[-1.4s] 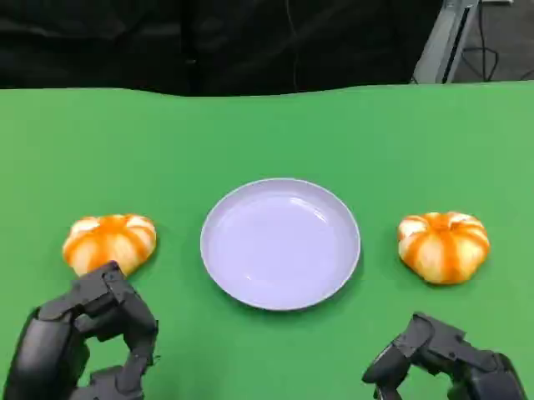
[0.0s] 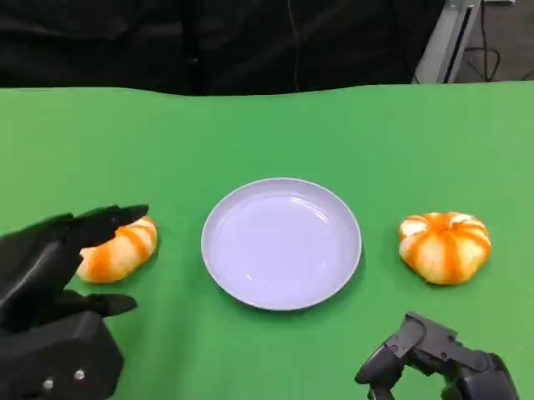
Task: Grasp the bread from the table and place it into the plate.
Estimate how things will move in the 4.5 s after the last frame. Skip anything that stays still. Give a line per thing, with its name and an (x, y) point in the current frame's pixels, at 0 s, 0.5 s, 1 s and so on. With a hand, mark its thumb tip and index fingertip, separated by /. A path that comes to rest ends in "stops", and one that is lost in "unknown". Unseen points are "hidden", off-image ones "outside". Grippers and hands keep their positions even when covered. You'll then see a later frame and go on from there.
orange striped bread: (109, 248) (109, 248) (111, 246) (129, 239) (152, 180) (218, 179) (285, 216) (313, 258) (309, 258) (307, 258)
left robot hand: (136, 303)/(148, 208) (124, 289)/(133, 198) (116, 275)/(128, 213) (126, 265)/(142, 221) (156, 216)/(163, 172) (220, 215)/(227, 167) (265, 232)/(281, 170) (261, 247)/(284, 164) (243, 250)/(256, 157) (232, 252)/(239, 153)

